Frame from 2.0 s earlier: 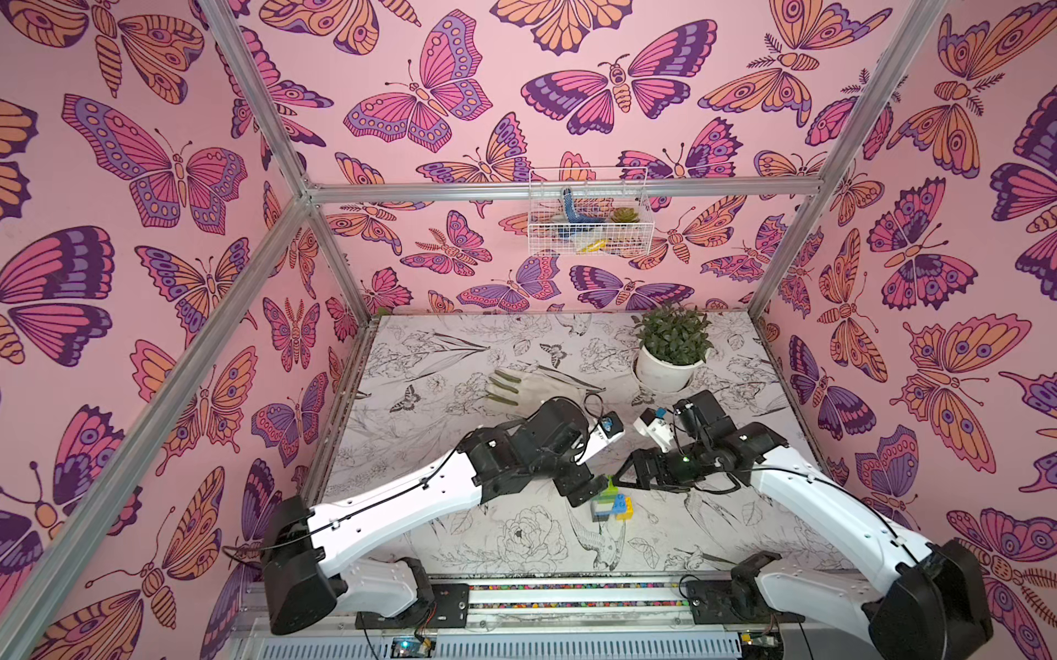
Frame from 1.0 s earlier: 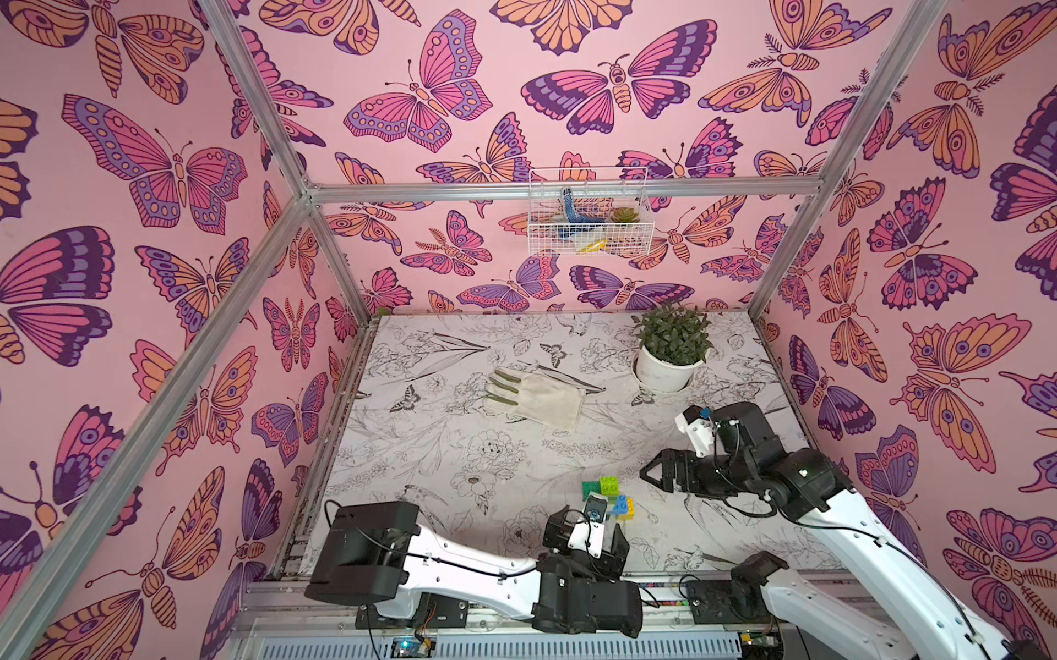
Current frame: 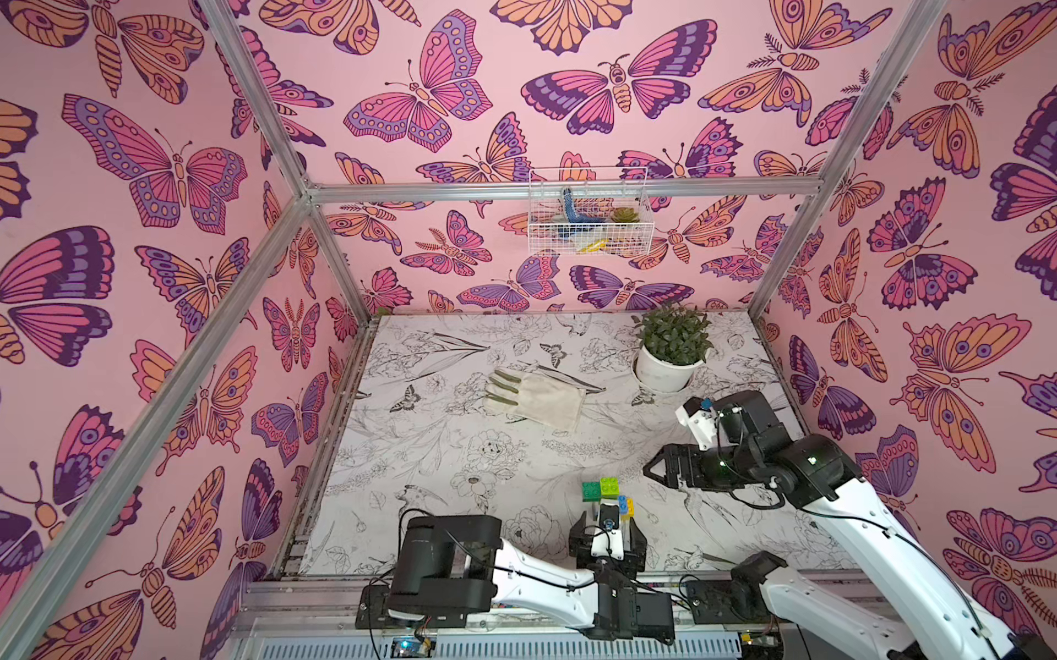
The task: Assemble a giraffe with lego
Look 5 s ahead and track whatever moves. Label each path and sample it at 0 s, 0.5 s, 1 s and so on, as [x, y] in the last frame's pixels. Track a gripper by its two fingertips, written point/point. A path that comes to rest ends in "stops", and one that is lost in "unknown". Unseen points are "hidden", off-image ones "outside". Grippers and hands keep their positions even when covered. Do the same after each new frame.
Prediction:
blue, yellow, black and white lego body piece: [614, 508] [614, 508] [615, 508] [618, 505] [619, 507] [616, 515] [605, 520] [594, 525] [586, 530] stops
robot's left gripper: [587, 516]/[631, 521] [592, 516]/[628, 519] [597, 508]/[630, 510] [601, 503]/[618, 503] [604, 502]/[620, 503] [597, 502]/[613, 505] [585, 503]/[601, 505] [568, 503]/[584, 504] stops
robot's right gripper: [644, 470]/[681, 475] [645, 472]/[682, 475] [648, 477]/[685, 478] [648, 476]/[686, 476] [650, 475]/[688, 474] [658, 467]/[697, 462] [663, 462]/[702, 456] [667, 462]/[707, 454] [672, 461]/[712, 451] [675, 458]/[716, 448] [680, 461]/[721, 451]

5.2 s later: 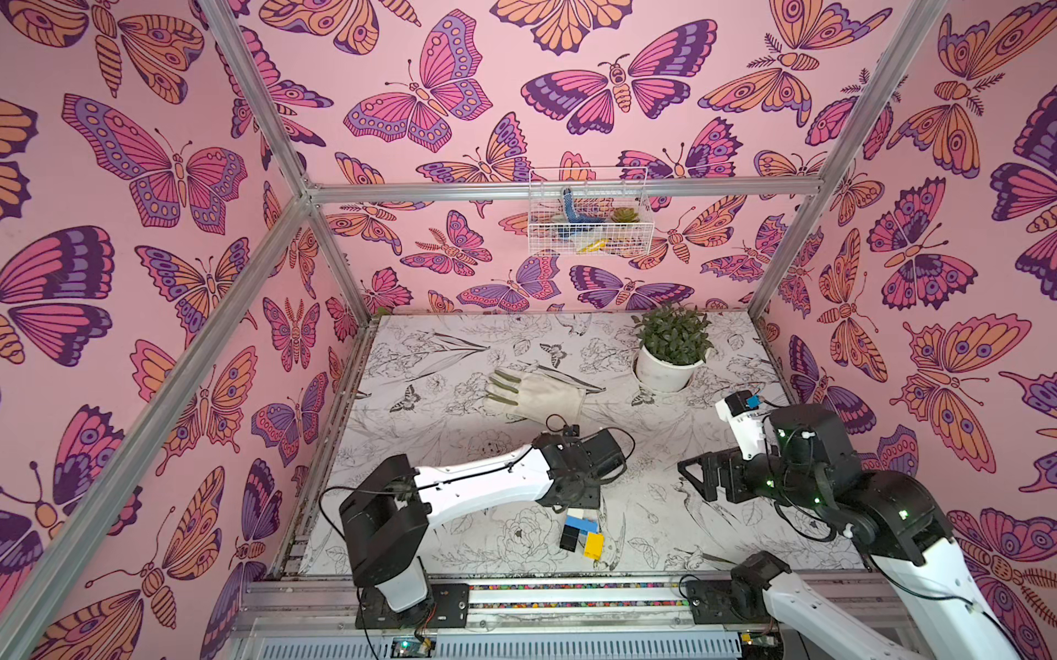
robot's left gripper: [560, 495]/[591, 496] [550, 509]/[582, 513] [537, 547]/[563, 548] [564, 551]/[580, 549] [567, 554]/[582, 550] [576, 554]/[590, 551] stops
robot's right gripper: [679, 466]/[720, 457] [669, 484]/[710, 479] [619, 462]/[657, 457] [575, 457]/[607, 447] [573, 472]/[603, 458] [578, 476]/[608, 461] [587, 467]/[619, 452] [595, 465]/[626, 451] [599, 474]/[630, 459] [587, 452]/[618, 437] [593, 474]/[622, 458]

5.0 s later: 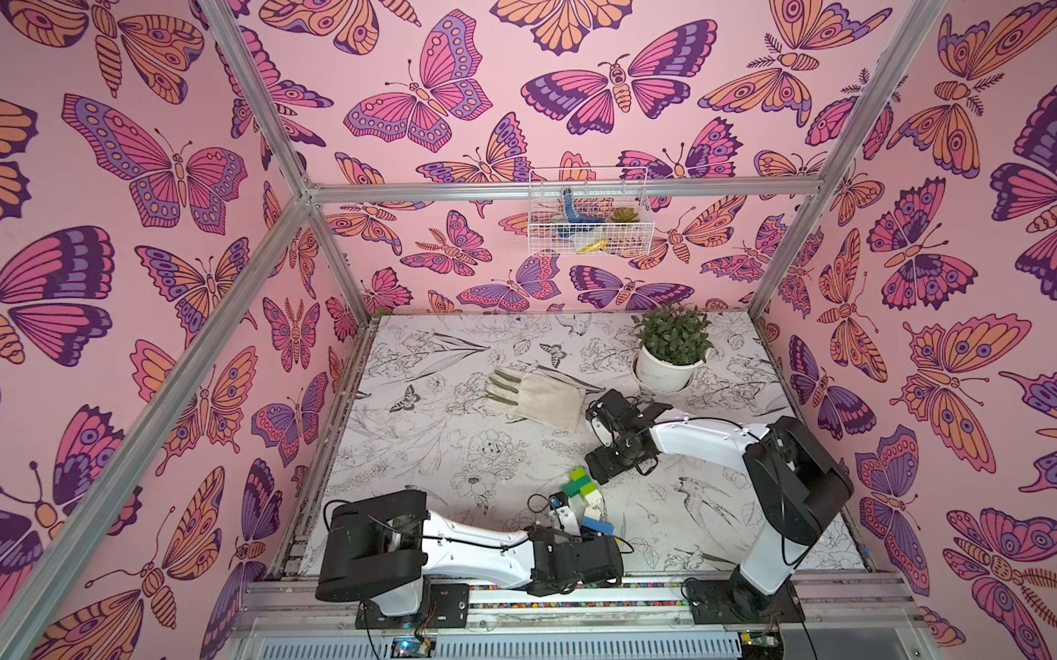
robot's left gripper: [584, 554]/[598, 550] [584, 554]/[598, 550] [584, 554]/[598, 550] [581, 556]/[594, 551] [584, 547]/[613, 540] [550, 523]/[582, 517] [556, 531]/[587, 526] [557, 548]/[585, 540] stops
robot's right gripper: [593, 474]/[622, 458] [602, 492]/[632, 476] [593, 500]/[622, 483] [593, 482]/[624, 464] [615, 502]/[647, 484] [621, 517]/[656, 507] [625, 516]/[661, 510] [587, 450]/[621, 446] [577, 478]/[608, 469] [569, 493]/[599, 481] [574, 500]/[602, 489]

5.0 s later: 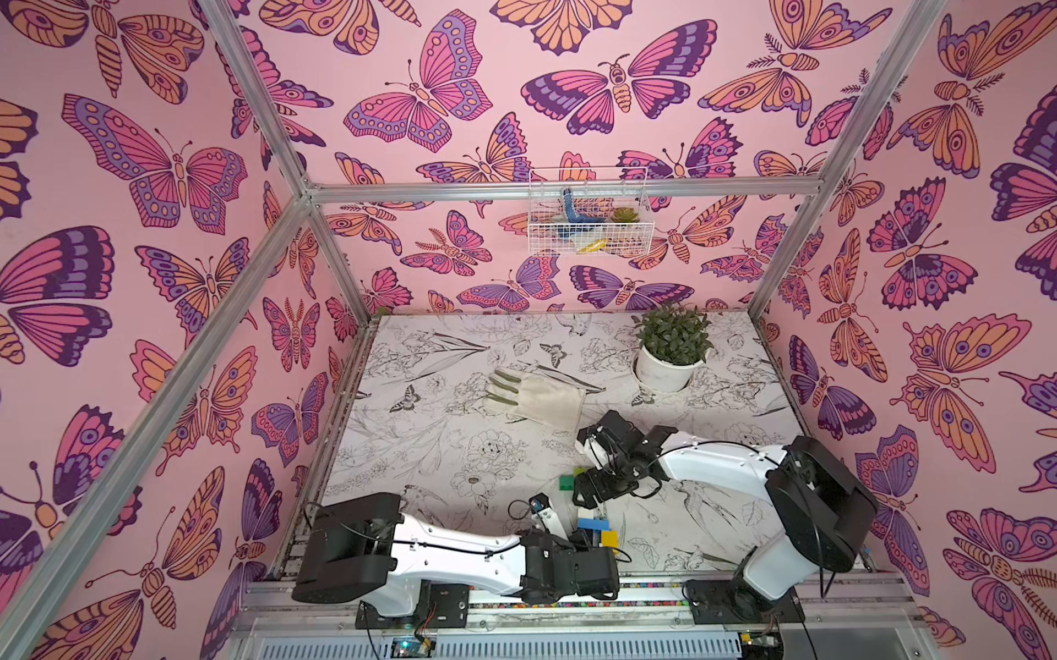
robot's left gripper: [562, 554]/[587, 543] [563, 555]/[587, 544] [565, 555]/[589, 544] [570, 556]/[594, 545] [578, 555]/[601, 544] stops
robot's right gripper: [574, 500]/[602, 489] [575, 499]/[604, 489] [575, 490]/[605, 480] [571, 464]/[600, 456] [577, 469]/[606, 459] [587, 473]/[617, 463] [605, 463]/[636, 457] [619, 500]/[651, 493] [605, 504]/[635, 495] [597, 499]/[627, 490] [593, 482]/[623, 473]

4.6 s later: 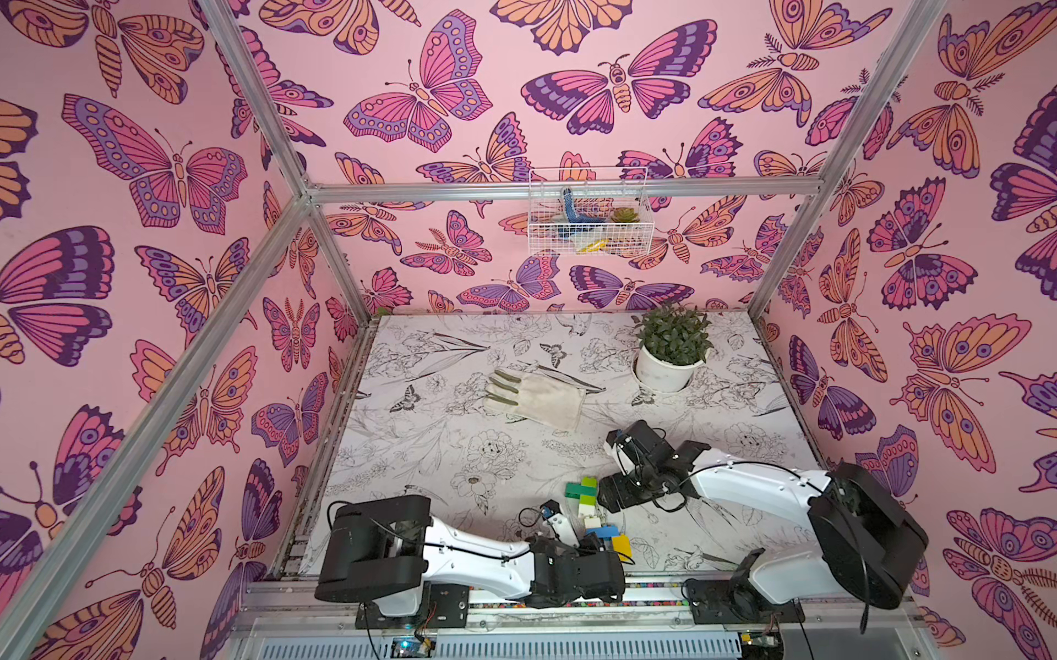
robot's right gripper: [599, 500]/[629, 491] [591, 484]/[620, 475] [597, 506]/[627, 495] [588, 488]/[618, 477] [585, 490]/[614, 479] [585, 497]/[614, 486] [580, 493]/[608, 482] stops

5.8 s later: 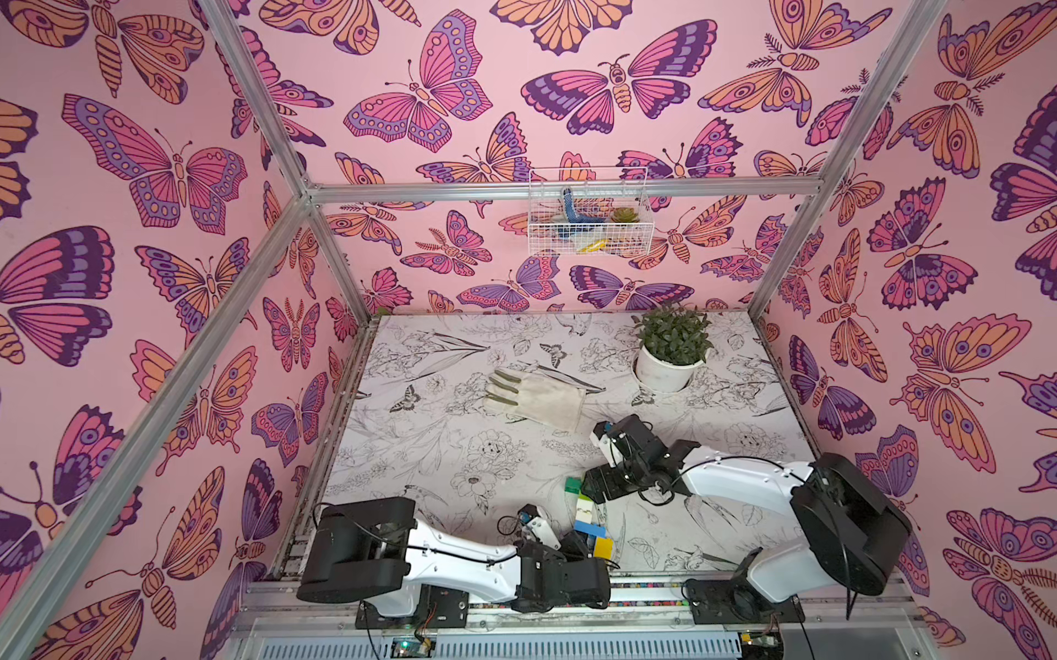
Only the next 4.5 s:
robot's right gripper: [583, 490]/[611, 481] [584, 493]/[612, 483] [595, 500]/[624, 489] [588, 459]/[619, 450] [589, 463]/[620, 454] [584, 463]/[614, 452] [584, 467]/[614, 456] stops

